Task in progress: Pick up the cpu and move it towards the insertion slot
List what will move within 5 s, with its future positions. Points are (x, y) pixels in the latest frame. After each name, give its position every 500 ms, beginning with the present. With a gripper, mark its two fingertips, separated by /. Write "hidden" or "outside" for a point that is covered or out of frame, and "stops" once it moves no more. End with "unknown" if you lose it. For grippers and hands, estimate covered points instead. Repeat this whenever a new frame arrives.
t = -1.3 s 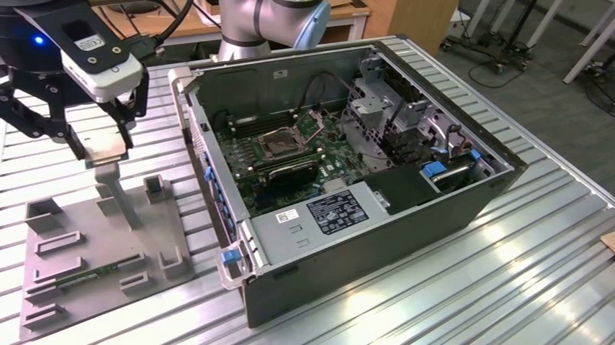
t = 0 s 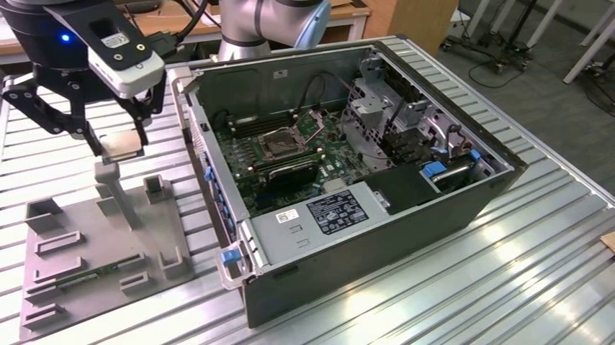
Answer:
square silver CPU: (121, 145) (123, 144) (126, 144) (128, 144) (130, 143) (133, 142) (136, 142) (138, 141) (145, 140) (151, 138) (157, 137)
black two-finger gripper: (99, 153)/(145, 143) (101, 153)/(147, 142) (103, 152)/(149, 142) (106, 152)/(151, 141) (108, 151)/(153, 141) (111, 151)/(156, 140) (114, 150)/(159, 139) (117, 149)/(161, 139) (124, 148)/(168, 138) (130, 146)/(174, 136) (137, 145)/(180, 135)

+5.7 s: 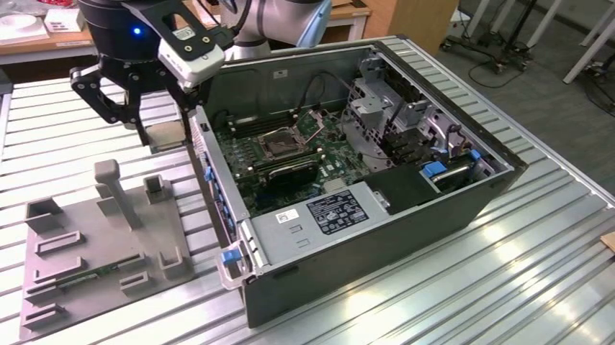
square silver CPU: (166, 135) (172, 134) (178, 132) (184, 131) (190, 130) (198, 127) (204, 126) (211, 125) (217, 124) (225, 122) (233, 120)
black two-finger gripper: (146, 143)/(188, 133) (152, 141)/(194, 132) (159, 140)/(200, 130) (165, 139)/(206, 129) (171, 137)/(212, 128) (180, 135)/(220, 126) (186, 134)/(226, 125) (193, 132)/(231, 124) (200, 131)/(237, 122) (208, 129)/(245, 120) (216, 128)/(252, 119)

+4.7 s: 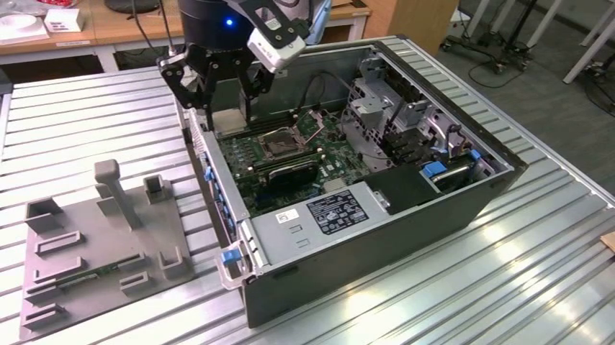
square silver CPU: (229, 121) (236, 119) (243, 118) (251, 117) (259, 115) (267, 114) (275, 112) (280, 111) (284, 109) (291, 108) (299, 106)
black two-finger gripper: (211, 128)/(248, 120) (218, 127)/(254, 118) (226, 126)/(261, 117) (234, 125)/(269, 115) (242, 123)/(277, 113) (251, 121)/(285, 112) (259, 119)/(293, 110) (265, 118)/(298, 109) (269, 117)/(303, 108) (275, 116)/(308, 107) (283, 113)/(315, 105)

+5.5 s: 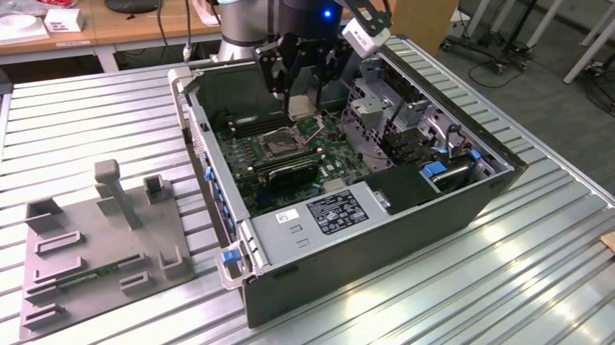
square silver CPU: (302, 106) (301, 103) (298, 99) (294, 95) (290, 92) (287, 89) stops
black two-finger gripper: (286, 113)/(318, 104) (286, 110)/(317, 101) (283, 105)/(314, 98) (280, 102)/(310, 94) (277, 98)/(307, 90) (273, 95)/(302, 88) stops

